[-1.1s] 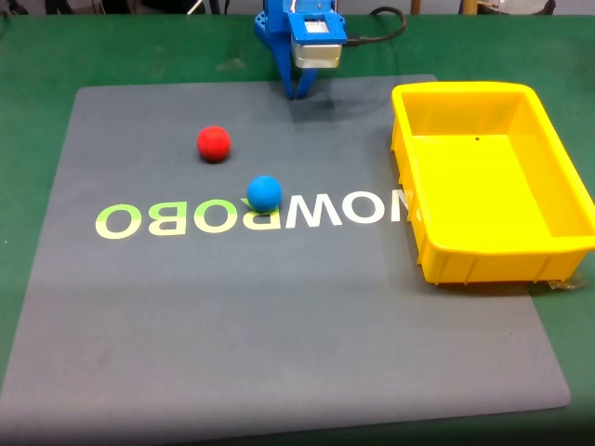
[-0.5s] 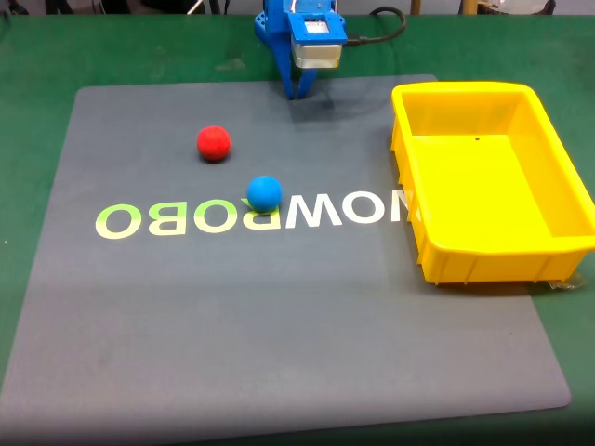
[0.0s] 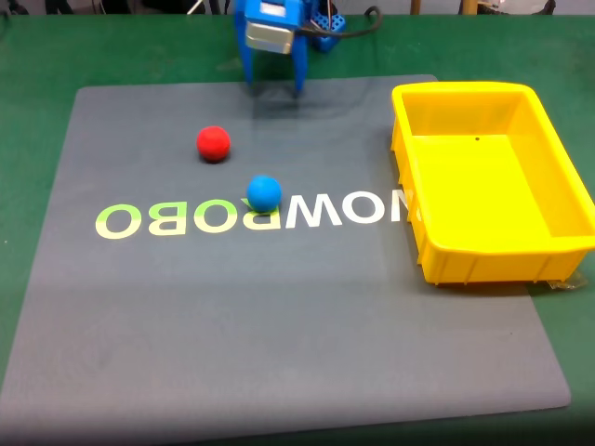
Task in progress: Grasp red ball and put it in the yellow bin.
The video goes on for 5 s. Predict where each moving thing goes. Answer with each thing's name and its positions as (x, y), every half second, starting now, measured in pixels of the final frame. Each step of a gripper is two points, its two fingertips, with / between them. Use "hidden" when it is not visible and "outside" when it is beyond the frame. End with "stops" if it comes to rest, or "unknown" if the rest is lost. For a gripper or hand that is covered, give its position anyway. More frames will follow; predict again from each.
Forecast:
red ball: (213, 144) (213, 144) (213, 144) (213, 144) (211, 143) (208, 141) (200, 128) (266, 111) (380, 91) (495, 72) (500, 127)
blue gripper: (249, 83)/(298, 91) (225, 98)/(276, 108) (201, 114)/(254, 126) (183, 129)/(235, 142) (189, 144)/(231, 153) (191, 153)/(226, 159) (182, 141)/(215, 148) (249, 126)/(281, 131) (367, 109)/(397, 109) (485, 93)/(513, 86) (434, 91)/(457, 87)

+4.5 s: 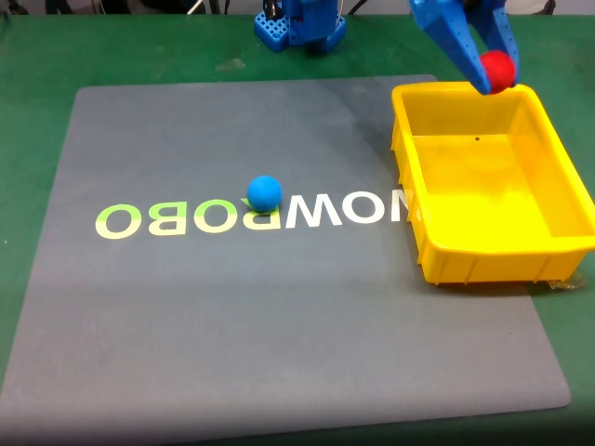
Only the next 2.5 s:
red ball: (495, 72) (500, 127) (505, 182) (508, 209) (509, 194) (509, 179)
blue gripper: (485, 93)/(513, 86) (434, 91)/(457, 87) (382, 90)/(401, 87) (343, 91)/(358, 89) (321, 95)/(333, 93) (300, 99)/(309, 98)

